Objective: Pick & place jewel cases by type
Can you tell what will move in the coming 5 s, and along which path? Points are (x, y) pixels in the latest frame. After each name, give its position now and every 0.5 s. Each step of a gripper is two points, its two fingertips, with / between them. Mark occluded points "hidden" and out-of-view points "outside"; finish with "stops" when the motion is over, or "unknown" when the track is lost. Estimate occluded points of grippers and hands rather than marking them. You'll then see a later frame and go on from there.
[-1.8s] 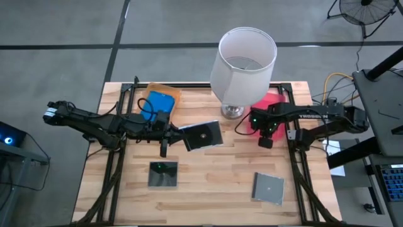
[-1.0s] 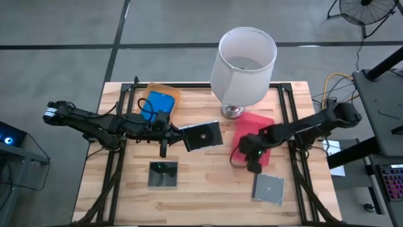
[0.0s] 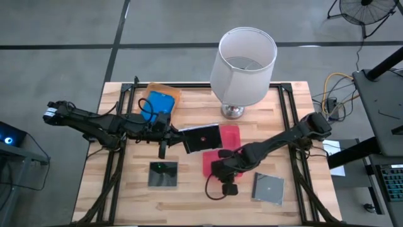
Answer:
black jewel case: (202, 138) (207, 142) (212, 146) (217, 145) (219, 146) (219, 148) (220, 150) stops
robot's left gripper: (189, 137)/(189, 137) (188, 138)/(188, 138) (198, 145)/(198, 145) (210, 141)/(210, 141) (212, 143)/(213, 143) (213, 144)/(214, 144) (212, 142)/(215, 142) (211, 140)/(215, 141) (213, 148)/(213, 148) (196, 170)/(196, 170) (194, 173)/(194, 173)
robot's right gripper: (219, 180)/(218, 177) (238, 187)/(237, 180) (258, 175)/(258, 170) (254, 178)/(255, 175) (254, 176)/(254, 173) (254, 176)/(254, 173) (253, 177)/(254, 174) (253, 177)/(254, 174) (253, 177)/(254, 174) (252, 184)/(252, 181) (237, 197)/(237, 194)

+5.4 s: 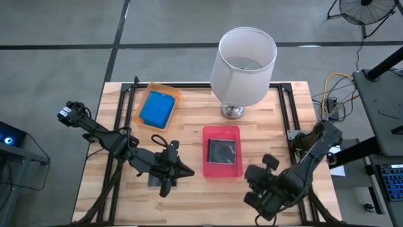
pink plastic tray: (222, 151) (222, 151) (222, 151) (222, 151) (215, 149) (212, 148) (212, 148) (210, 145) (208, 141) (204, 129) (203, 128)
black jewel case: (222, 151) (222, 151) (222, 151) (222, 151) (215, 149) (211, 148) (211, 148) (210, 145) (208, 142) (204, 131) (203, 129)
robot's right gripper: (248, 178)/(249, 176) (250, 166)/(250, 166) (254, 167)/(254, 167) (247, 162)/(247, 162) (236, 156)/(236, 156) (231, 148)/(231, 148) (235, 164)/(235, 164) (226, 185)/(226, 185) (219, 170)/(219, 170) (211, 154)/(211, 154) (214, 173)/(214, 173)

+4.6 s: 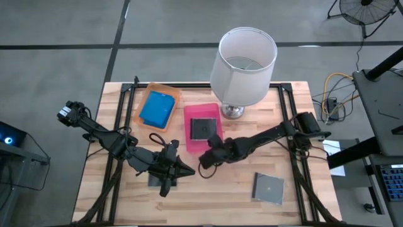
robot's left gripper: (195, 172)/(195, 172) (191, 171)/(191, 171) (164, 178)/(164, 178) (151, 177)/(151, 177) (147, 179)/(147, 179) (145, 174)/(145, 174) (150, 173)/(150, 173) (147, 174)/(147, 174) (145, 176)/(145, 176) stops
robot's right gripper: (209, 152)/(209, 152) (217, 180)/(217, 180) (223, 197)/(223, 197) (206, 195)/(206, 195) (199, 194)/(199, 194) (195, 183)/(195, 183) (194, 177)/(195, 175) (180, 191)/(184, 188) (176, 190)/(183, 184) (177, 185)/(186, 179) (177, 179)/(186, 174)

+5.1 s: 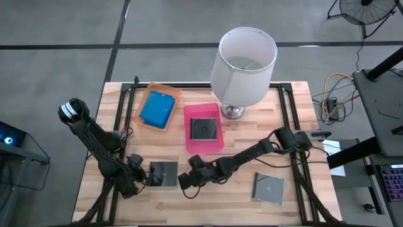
black jewel case: (163, 174) (164, 174) (166, 174) (173, 173) (174, 173) (173, 173) (174, 170) (175, 168) (175, 166) stops
robot's left gripper: (143, 175)/(143, 175) (147, 177)/(147, 177) (150, 177)/(150, 177) (158, 175)/(158, 175) (159, 175)/(159, 175) (159, 175)/(159, 175) (161, 175)/(161, 175) (161, 176)/(161, 176) (161, 176)/(161, 176) (161, 176)/(161, 176) (158, 175)/(158, 175)
robot's right gripper: (178, 178)/(188, 174) (180, 179)/(190, 176) (179, 177)/(189, 175) (179, 176)/(189, 174) (177, 176)/(187, 173) (176, 177)/(185, 174) (169, 178)/(178, 174) (170, 177)/(179, 174) (172, 177)/(178, 175) (174, 176)/(176, 176) (176, 177)/(176, 177)

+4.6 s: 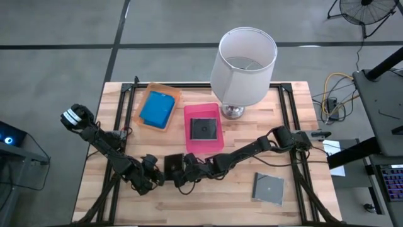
black jewel case: (174, 166) (176, 164) (177, 161) (181, 159) (187, 160) (193, 160) (196, 160) (197, 161) stops
robot's left gripper: (161, 175)/(161, 175) (156, 174)/(156, 174) (156, 171)/(156, 171) (163, 171)/(163, 171) (165, 161)/(165, 161) (166, 158)/(166, 158) (172, 157)/(173, 163) (171, 157)/(171, 165) (178, 163)/(178, 171) (183, 164)/(182, 172) (182, 164)/(181, 171)
robot's right gripper: (175, 177)/(177, 176) (176, 178)/(176, 177) (176, 175)/(176, 175) (188, 171)/(188, 171) (195, 175)/(195, 175) (202, 175)/(202, 175) (205, 175)/(205, 175) stops

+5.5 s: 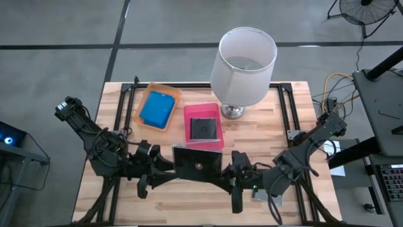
black jewel case: (198, 164) (198, 163) (197, 163) (197, 163) (197, 163) (198, 163) (198, 163) (197, 165) (194, 171) (192, 175) (191, 177)
robot's left gripper: (180, 168)/(179, 175) (178, 169)/(177, 175) (178, 170)/(177, 174) (178, 170)/(177, 174) (178, 170)/(177, 174) (178, 171)/(178, 171) (178, 171)/(178, 171) (178, 170)/(178, 171) (176, 171)/(176, 171) (173, 179)/(172, 179) (172, 180)/(172, 180)
robot's right gripper: (207, 177)/(207, 177) (207, 177)/(207, 176) (207, 176)/(207, 175) (207, 175)/(207, 175) (207, 175)/(207, 175) (207, 175)/(207, 175) (207, 177)/(208, 174) (222, 183)/(222, 174) (234, 175)/(235, 166) (234, 175)/(235, 163) (235, 182)/(233, 165)

